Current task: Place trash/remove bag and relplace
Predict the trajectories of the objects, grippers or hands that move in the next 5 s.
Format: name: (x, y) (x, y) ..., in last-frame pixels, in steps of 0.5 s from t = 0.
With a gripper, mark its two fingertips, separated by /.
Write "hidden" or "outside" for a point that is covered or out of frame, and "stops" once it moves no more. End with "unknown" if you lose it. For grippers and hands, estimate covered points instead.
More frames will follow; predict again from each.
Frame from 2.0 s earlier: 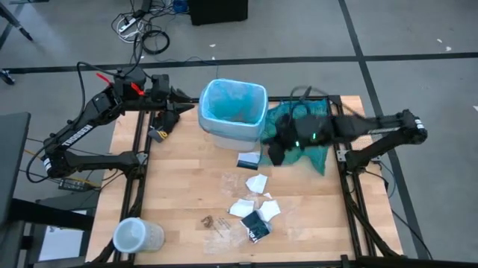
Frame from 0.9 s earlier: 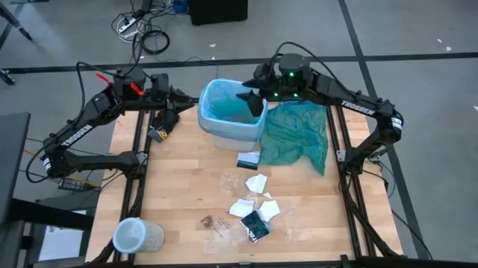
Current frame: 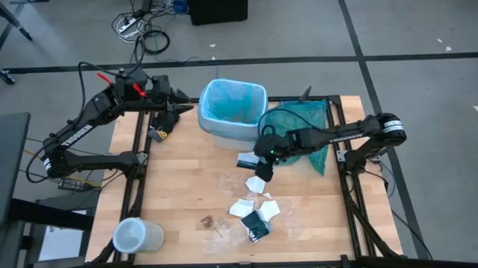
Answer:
white and navy paper piece: (249, 160) (249, 160) (249, 160) (249, 160) (249, 160) (244, 158) (244, 158) (244, 158) (244, 154) (243, 147) (249, 99)
robot's right gripper: (255, 167)/(260, 156) (254, 161)/(261, 153) (251, 180)/(257, 173) (257, 171)/(263, 168) (250, 173)/(256, 169) (243, 170)/(250, 168) (246, 163)/(252, 161) (247, 156)/(250, 155) (236, 162)/(236, 162) (247, 156)/(247, 156) (257, 93)/(257, 93)

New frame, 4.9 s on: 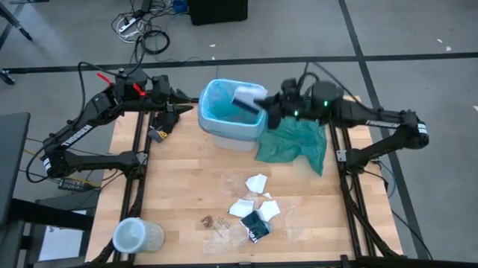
white paper scrap: (256, 183) (256, 183) (256, 183) (256, 183) (256, 183) (256, 183) (252, 183) (241, 183) (237, 161) (242, 122) hidden
robot's left gripper: (193, 102)/(194, 107) (193, 102)/(194, 107) (194, 127)/(193, 132) (194, 152)/(192, 158) (208, 163)/(205, 166) stops
robot's right gripper: (254, 100)/(254, 100) (248, 97)/(249, 96) (260, 113)/(261, 104) (281, 174)/(286, 166) (268, 182)/(274, 182) (257, 189)/(263, 189) (259, 187)/(260, 187) (249, 186)/(249, 186) (243, 174)/(243, 174) (250, 114)/(250, 114) (250, 106)/(252, 105)

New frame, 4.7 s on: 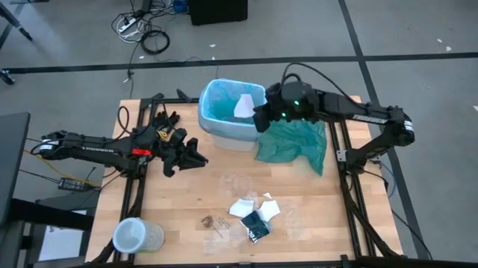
clear plastic wrapper: (235, 185) (235, 185) (235, 185) (235, 185) (235, 185) (235, 185) (236, 185) (238, 185) (247, 176) (260, 155) (252, 127)
robot's left gripper: (208, 162)/(205, 166) (210, 163)/(208, 167) (212, 169)/(213, 172) (218, 182)/(220, 184) (224, 186)/(226, 187) (216, 188)/(219, 189) (218, 187)/(221, 188) (225, 188)/(225, 188) (239, 175)/(239, 175) (252, 159)/(252, 159) (244, 115)/(244, 115)
robot's right gripper: (253, 109)/(253, 109) (252, 105)/(255, 100) (285, 109)/(288, 103) (290, 115)/(292, 109) (290, 124)/(292, 118) (291, 128)/(292, 121) (289, 127)/(290, 121) (290, 125)/(291, 120) (294, 119)/(295, 118) (303, 113)/(303, 113) (309, 114)/(309, 114)

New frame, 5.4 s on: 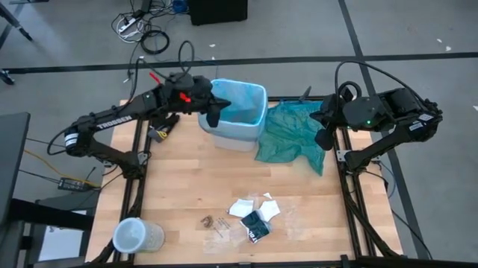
crumpled brown scrap: (207, 221) (207, 221) (207, 221) (207, 221) (207, 221) (207, 221) (207, 221) (207, 221) hidden hidden (227, 87)
robot's left gripper: (230, 104)/(230, 104) (223, 108)/(225, 112) (208, 125)/(209, 132) (198, 181)/(197, 187) (203, 205)/(201, 211) (207, 216)/(205, 223) (210, 220)/(208, 226) (207, 220)/(207, 221) (215, 189)/(215, 189) (230, 121)/(230, 122) (226, 84)/(228, 89)
robot's right gripper: (309, 115)/(309, 115) (308, 123)/(308, 122) (307, 136)/(307, 134) (305, 149)/(305, 146) (305, 153)/(306, 148) (304, 155)/(306, 145) (304, 156)/(306, 145) (305, 154)/(307, 145) (304, 148)/(306, 141) stops

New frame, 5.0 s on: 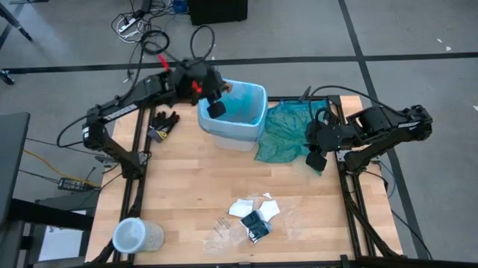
robot's left gripper: (226, 84)/(228, 89) (235, 119)/(236, 127) (229, 186)/(229, 194) (228, 201)/(230, 206) (228, 198)/(231, 202) (230, 207)/(233, 211) (234, 214)/(235, 214) (232, 208)/(233, 208) (229, 212)/(229, 213) (215, 223)/(215, 225) (212, 213)/(212, 215)
robot's right gripper: (303, 146)/(306, 139) (305, 152)/(307, 145) (306, 157)/(308, 150) (304, 168)/(306, 161) (303, 168)/(304, 161) (302, 168)/(304, 161) (301, 168)/(302, 161) (300, 168)/(301, 161) (281, 195)/(282, 189) (286, 198)/(289, 193) (292, 202)/(294, 198)

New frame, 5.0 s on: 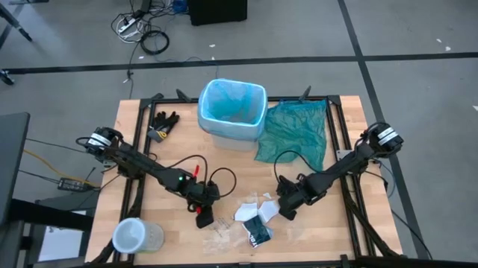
clear plastic wrapper: (287, 211) (280, 191) (269, 162) (252, 115) (240, 115) hidden hidden hidden hidden hidden hidden
robot's left gripper: (212, 213)/(212, 214) (214, 194)/(214, 196) (213, 183)/(214, 185) (215, 181)/(215, 183) (229, 179)/(229, 181) (229, 177)/(229, 179) (229, 176)/(229, 178) (227, 177)/(227, 178) (227, 177)/(227, 178) (227, 176)/(227, 178) (227, 172)/(227, 174)
robot's right gripper: (293, 201)/(295, 198) (293, 189)/(293, 189) (270, 161)/(270, 161) (257, 110)/(257, 110) (242, 111)/(246, 105) (277, 161)/(279, 152) (291, 215)/(295, 202) (298, 233)/(302, 221) (299, 234)/(303, 223) (305, 234)/(308, 225) (301, 223)/(301, 223)

